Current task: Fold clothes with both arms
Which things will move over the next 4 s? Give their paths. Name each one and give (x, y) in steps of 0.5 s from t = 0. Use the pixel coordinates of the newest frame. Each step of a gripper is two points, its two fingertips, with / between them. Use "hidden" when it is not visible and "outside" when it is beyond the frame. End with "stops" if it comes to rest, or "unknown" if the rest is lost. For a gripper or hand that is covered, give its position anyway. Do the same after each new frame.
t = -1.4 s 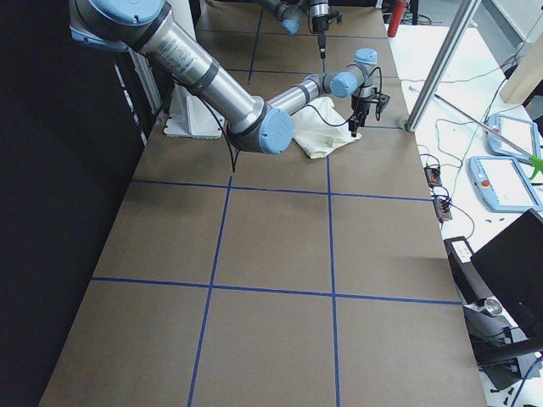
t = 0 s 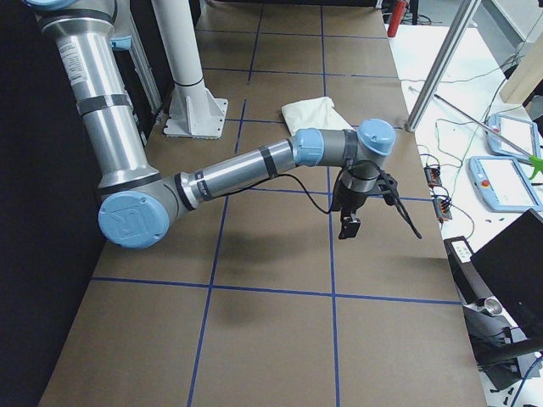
robot's right gripper: (334, 213)/(340, 239) (317, 226)/(322, 254) (308, 234)/(312, 263) (305, 239)/(307, 269) (299, 246)/(299, 276) (305, 247)/(305, 278) (307, 250)/(307, 280) stops

